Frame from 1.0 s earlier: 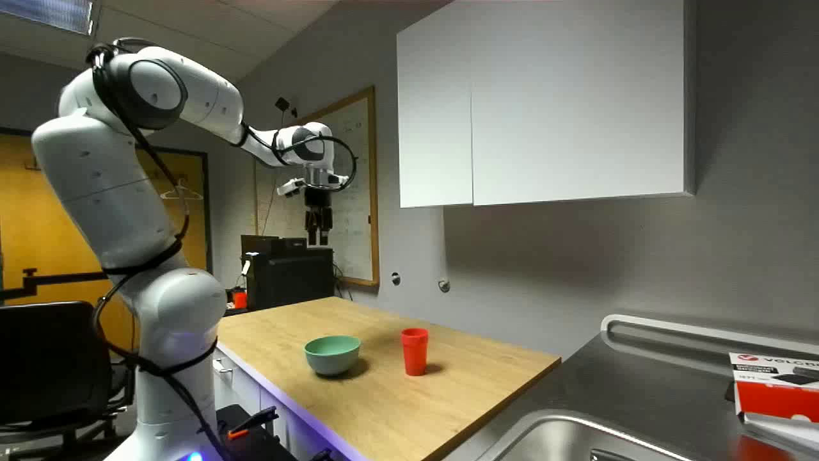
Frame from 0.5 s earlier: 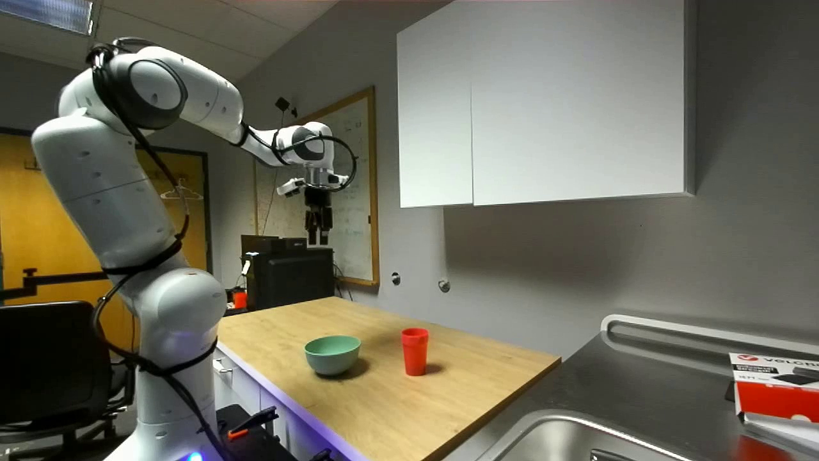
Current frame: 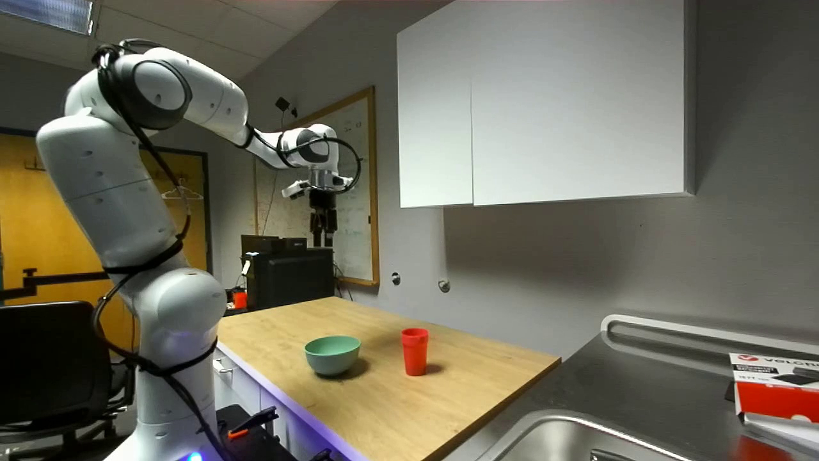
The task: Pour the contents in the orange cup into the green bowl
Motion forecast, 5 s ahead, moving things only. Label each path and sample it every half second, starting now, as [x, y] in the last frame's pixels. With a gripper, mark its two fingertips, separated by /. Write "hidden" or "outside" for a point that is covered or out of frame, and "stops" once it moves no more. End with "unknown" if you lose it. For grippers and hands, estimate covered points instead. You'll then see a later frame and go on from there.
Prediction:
orange plastic cup: [415, 351] [415, 351] [415, 351] [415, 351] [415, 351] [415, 351] [415, 351] [415, 351] [416, 350] [407, 337] [397, 322]
gripper: [329, 244]/[318, 245] [357, 256]/[346, 253] [388, 278]/[375, 271] [403, 300]/[389, 288] [407, 324]/[394, 308] [416, 338]/[404, 321] [426, 349]/[414, 330] [433, 352]/[420, 334] [430, 356]/[420, 342] [421, 349]/[419, 345] [411, 325]/[410, 324]

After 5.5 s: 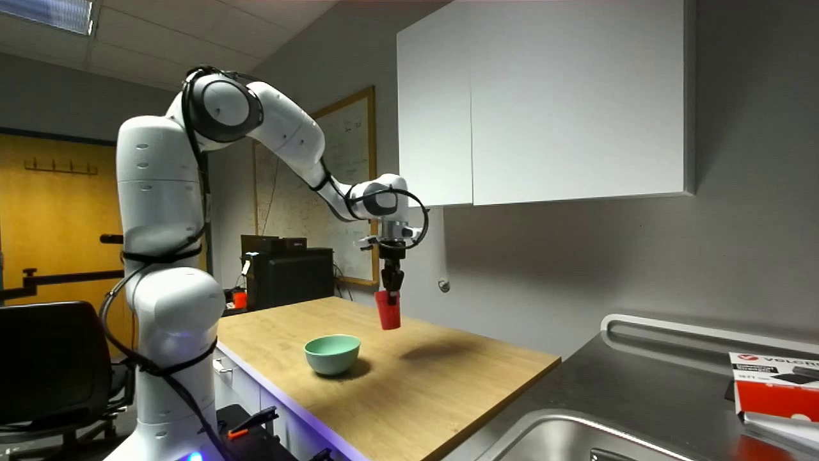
orange plastic cup: [388, 309] [361, 309] [338, 318] [334, 302] [331, 288] [335, 290] [336, 292] [322, 299] [316, 303] [317, 296] [320, 281]
gripper: [392, 304]/[392, 303] [361, 302]/[361, 302] [335, 308]/[335, 308] [320, 287]/[321, 288] [328, 276]/[329, 277] [344, 284]/[345, 286] [328, 278]/[329, 279] [311, 283]/[312, 285] [310, 293]/[312, 295] [309, 285]/[311, 287] [310, 270]/[312, 271]

